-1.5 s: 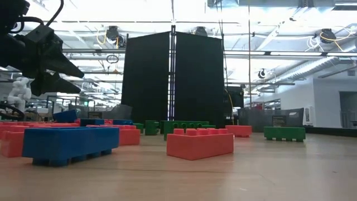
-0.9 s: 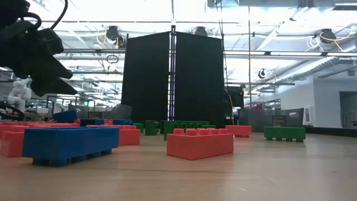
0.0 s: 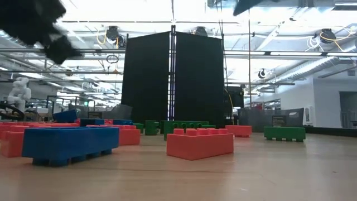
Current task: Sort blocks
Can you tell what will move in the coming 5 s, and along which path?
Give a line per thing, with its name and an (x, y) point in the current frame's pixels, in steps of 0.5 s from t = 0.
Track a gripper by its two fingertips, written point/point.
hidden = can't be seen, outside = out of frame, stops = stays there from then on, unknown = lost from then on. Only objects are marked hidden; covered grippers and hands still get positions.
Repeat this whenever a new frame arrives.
robot's left gripper: (82, 62)/(66, 45) (74, 101)/(74, 90) (74, 105)/(78, 93) (70, 113)/(76, 109) (80, 98)/(79, 94) (78, 98)/(65, 100) (77, 107)/(63, 110) (76, 115)/(58, 123) (74, 115)/(59, 120) (48, 114)/(46, 108) (40, 137)/(40, 141)
robot's right gripper: (222, 4)/(232, 18) (232, 15)/(239, 27) (237, 18)/(243, 29) (241, 18)/(246, 29) (242, 19)/(246, 29) (241, 19)/(246, 29) (242, 20)/(246, 29) (242, 20)/(246, 29) (242, 20)/(246, 29) (244, 21)/(247, 30) (253, 38)/(256, 44)

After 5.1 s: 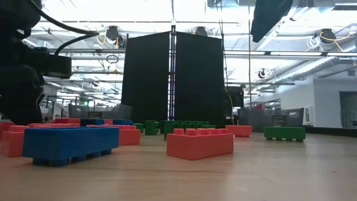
blue block: hidden hidden (78, 85) (114, 42) hidden hidden hidden hidden hidden hidden hidden
robot's left gripper: (40, 138)/(39, 142) (39, 135)/(39, 136) (73, 90)/(75, 87) (135, 10)/(139, 3) outside outside outside outside outside outside outside
robot's right gripper: (253, 38)/(255, 44) (250, 38)/(252, 43) (214, 37)/(217, 34) outside outside outside outside outside outside outside outside

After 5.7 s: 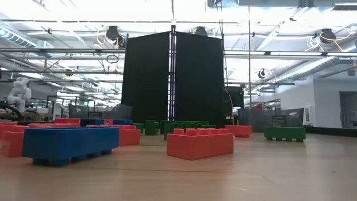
robot's left gripper: outside outside outside (120, 14)/outside (118, 23)/(127, 6) (118, 48)/(116, 38) (109, 85)/(94, 81) (111, 87)/(92, 82) (104, 108)/(81, 107) (108, 122)/(84, 120) (101, 130)/(83, 128)

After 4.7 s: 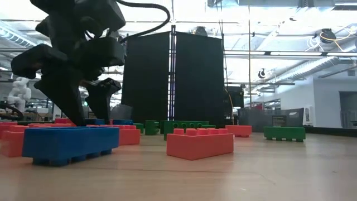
blue block: (92, 124) (91, 124) (119, 104) (142, 88) hidden hidden hidden hidden hidden hidden hidden
robot's left gripper: (107, 126)/(84, 125) (99, 129)/(86, 128) (100, 123)/(94, 123) (160, 63)/(160, 59) outside outside outside outside outside outside outside
robot's right gripper: outside outside outside (277, 45)/(274, 40) outside outside outside outside outside outside outside

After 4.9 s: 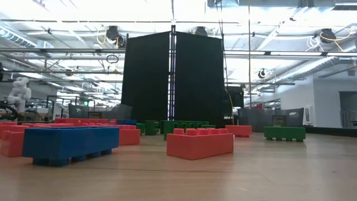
robot's left gripper: outside outside outside outside outside (143, 0)/outside (142, 5)/outside (133, 41)/(137, 26) (123, 77)/(131, 65) (122, 103)/(133, 99) (118, 119)/(132, 120)

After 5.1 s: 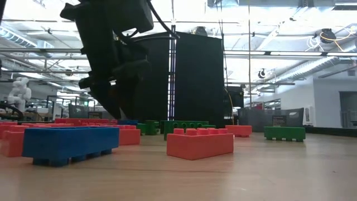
blue block: (128, 124) (127, 124) (126, 124) (126, 124) (130, 116) (140, 95) (150, 75) hidden hidden hidden hidden
robot's left gripper: (119, 118)/(132, 118) (130, 96)/(142, 95) (122, 120)/(133, 125) (126, 112)/(137, 116) (128, 114)/(140, 119) (126, 132)/(134, 138) (146, 95)/(149, 94) outside outside outside outside
robot's right gripper: outside outside outside outside outside outside outside/(347, 12) outside outside outside outside

